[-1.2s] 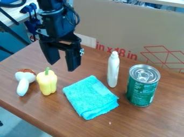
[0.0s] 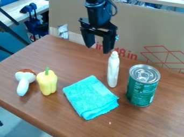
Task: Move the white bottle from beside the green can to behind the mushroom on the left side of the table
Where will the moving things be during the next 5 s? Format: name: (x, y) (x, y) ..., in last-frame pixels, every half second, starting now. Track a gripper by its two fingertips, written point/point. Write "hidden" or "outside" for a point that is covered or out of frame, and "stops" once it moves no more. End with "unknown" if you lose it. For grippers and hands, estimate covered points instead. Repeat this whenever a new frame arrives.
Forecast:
white plastic bottle: (113, 70) (113, 70) (113, 70) (113, 70) (113, 70) (107, 58) (72, 42) (38, 33) (31, 40) (25, 48) (19, 55)
black robot gripper: (90, 46)/(106, 52) (98, 52)/(114, 58) (101, 53)/(116, 59) (107, 54)/(116, 58) (109, 56)/(115, 58) (100, 43)/(105, 44) (62, 28)/(68, 28) (26, 19)/(31, 19) (18, 27)/(25, 26) (10, 34)/(19, 33) (2, 42)/(12, 40)

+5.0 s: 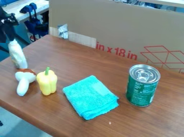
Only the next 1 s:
black robot gripper: (2, 42)/(12, 40) (16, 36)/(29, 34) (30, 30)/(46, 29)

